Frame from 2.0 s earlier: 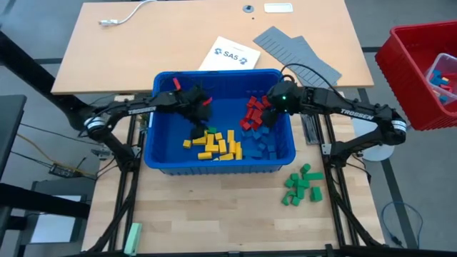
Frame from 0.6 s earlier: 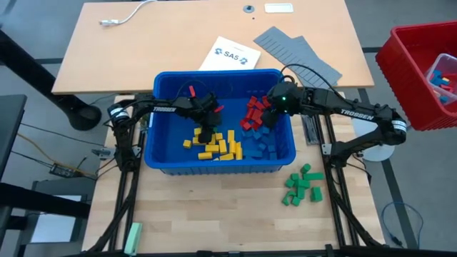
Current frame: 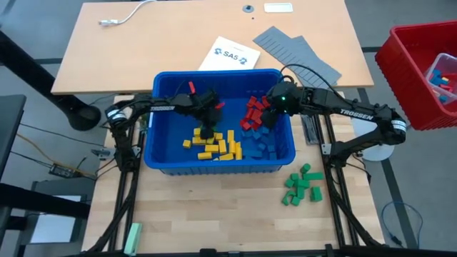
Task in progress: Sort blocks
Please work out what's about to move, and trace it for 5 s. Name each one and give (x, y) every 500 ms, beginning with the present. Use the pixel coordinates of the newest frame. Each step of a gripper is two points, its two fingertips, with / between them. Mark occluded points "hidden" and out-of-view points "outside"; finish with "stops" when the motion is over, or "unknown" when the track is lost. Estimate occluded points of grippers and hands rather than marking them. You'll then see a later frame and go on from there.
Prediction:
long green block: (208, 131) (208, 129) (209, 129) (209, 128) (209, 127) (209, 126) (208, 127) (208, 130) (208, 129) (211, 123) (220, 108)
robot's left gripper: (216, 125)/(216, 126) (215, 118)/(215, 124) (212, 119)/(212, 130) (211, 124)/(211, 134) (208, 121)/(209, 131) (209, 121)/(209, 131) (209, 124)/(209, 133) (209, 117)/(209, 127) (207, 123)/(207, 133) (208, 124)/(208, 129) (217, 103)/(218, 109)
robot's right gripper: (262, 110)/(269, 102) (261, 111)/(268, 103) (262, 112)/(268, 104) (261, 112)/(267, 103) (257, 109)/(263, 100) (256, 101)/(262, 92) (256, 97)/(261, 87) (254, 95)/(259, 85) (254, 95)/(259, 85) (253, 94)/(259, 85) (248, 96)/(251, 84)

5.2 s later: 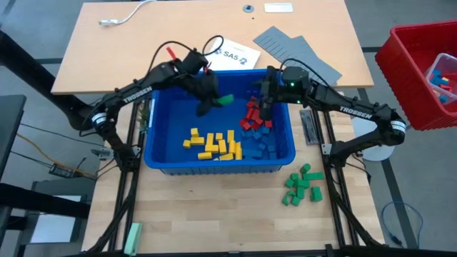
long green block: (224, 101) (227, 102) (225, 107) (223, 111) (223, 110) (224, 109) (225, 116) (226, 122) stops
robot's left gripper: (222, 100)/(221, 106) (225, 103)/(224, 108) (222, 107)/(221, 112) (221, 111)/(220, 116) (222, 111)/(220, 116) (223, 107)/(222, 113) (224, 101)/(223, 108) (222, 96)/(222, 103) (220, 108)/(221, 115) (224, 118)/(225, 125) (224, 120)/(225, 126)
robot's right gripper: (246, 98)/(247, 85) (238, 103)/(238, 90) (234, 107)/(234, 94) (228, 114)/(225, 103) (227, 107)/(227, 106) (230, 102)/(230, 102) (242, 91)/(242, 91) (244, 94)/(244, 93) (246, 97)/(248, 90) stops

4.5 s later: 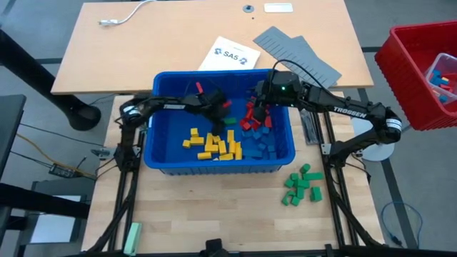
long green block: (227, 121) (227, 121) (229, 112) (228, 91) (227, 73) (229, 66) (232, 67) (242, 62) (269, 85) (291, 134) (300, 169)
robot's left gripper: (224, 118)/(225, 125) (224, 120)/(225, 126) (225, 113)/(226, 118) (225, 90)/(227, 96) (223, 68)/(226, 74) (224, 61)/(228, 68) (229, 65)/(232, 72) (226, 64)/(231, 73) (217, 66)/(222, 76) stops
robot's right gripper: (246, 98)/(248, 90) (246, 98)/(248, 90) (246, 97)/(248, 89) (245, 93)/(248, 85) (241, 88)/(248, 77) (233, 76)/(239, 69) (230, 66)/(235, 61) (236, 62)/(237, 60) (267, 80)/(268, 78) (288, 133)/(288, 131) (295, 182)/(295, 180)

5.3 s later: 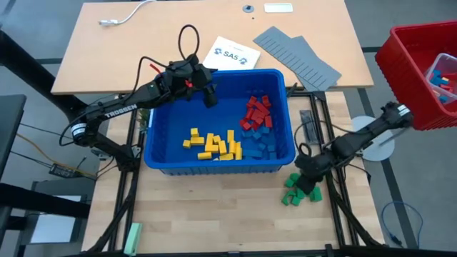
long green block: (306, 191) (312, 197) (311, 203) stops
green cube: (316, 196) (322, 203) (327, 209) stops
robot's left gripper: (217, 70)/(222, 80) (218, 72)/(222, 82) (219, 73)/(223, 83) (210, 97)/(212, 106) (202, 101)/(204, 109) (196, 105)/(199, 113) (192, 124)/(194, 132) (193, 127)/(195, 135) (195, 129)/(197, 137) (201, 121)/(202, 126) (192, 107)/(195, 113)
robot's right gripper: (302, 187)/(303, 185) (306, 183)/(311, 180) (293, 151)/(297, 147) (271, 102)/(278, 94) (250, 95)/(256, 83) (246, 96)/(250, 85) stops

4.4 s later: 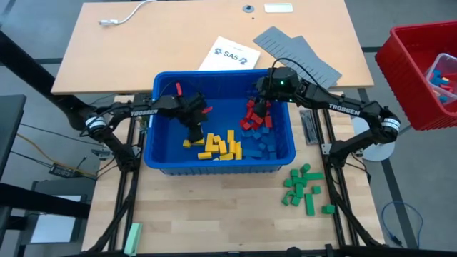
robot's left gripper: (199, 126)/(200, 131) (198, 106)/(200, 112) (179, 134)/(182, 139) (170, 168)/(174, 173) (165, 201)/(169, 205) (163, 195)/(169, 200) (164, 196)/(171, 201) (174, 152)/(181, 157) (191, 117)/(197, 124) (198, 113)/(201, 119) (213, 134)/(213, 139)
robot's right gripper: (246, 96)/(250, 85) (245, 94)/(249, 83) (245, 93)/(249, 82) (245, 93)/(248, 82) (245, 93)/(248, 82) (245, 94)/(249, 83) (245, 94)/(248, 83) (244, 95)/(248, 84) (245, 92)/(249, 81) (250, 86)/(254, 76) (250, 86)/(255, 75)

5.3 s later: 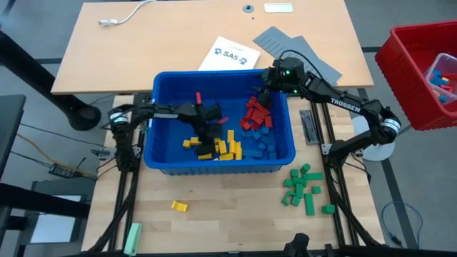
blue plastic bin: (220, 121) (220, 121) (220, 121) (220, 121) (222, 122) (227, 122) stops
yellow cube: (187, 143) (187, 143) (187, 143) (186, 143) (187, 143) (192, 143) (194, 143) (194, 143) (194, 143) hidden (197, 128)
yellow cube: (217, 139) hidden hidden (219, 126) (220, 126) (225, 125) (228, 125) (228, 125) (228, 125) (232, 124) (233, 124)
yellow rectangular block: (198, 141) (198, 141) (197, 141) (196, 141) hidden hidden hidden hidden (202, 126) hidden hidden
yellow rectangular block: (212, 148) hidden hidden hidden hidden hidden hidden (215, 122) (215, 122) (216, 121) hidden
yellow rectangular block: hidden hidden (204, 128) hidden (206, 120) (208, 117) hidden hidden (209, 114) hidden hidden
yellow cylinder: (205, 156) (204, 155) (201, 148) (200, 146) hidden hidden hidden (208, 131) (208, 131) (219, 129) hidden
robot's left gripper: (215, 150)/(214, 152) (215, 160)/(215, 160) (215, 133)/(215, 133) (211, 151)/(211, 151) (201, 160)/(201, 160) (212, 149)/(212, 150) (218, 130)/(218, 130) (214, 141)/(214, 141) (195, 153)/(195, 153) (210, 133)/(210, 133) (230, 138)/(230, 138)

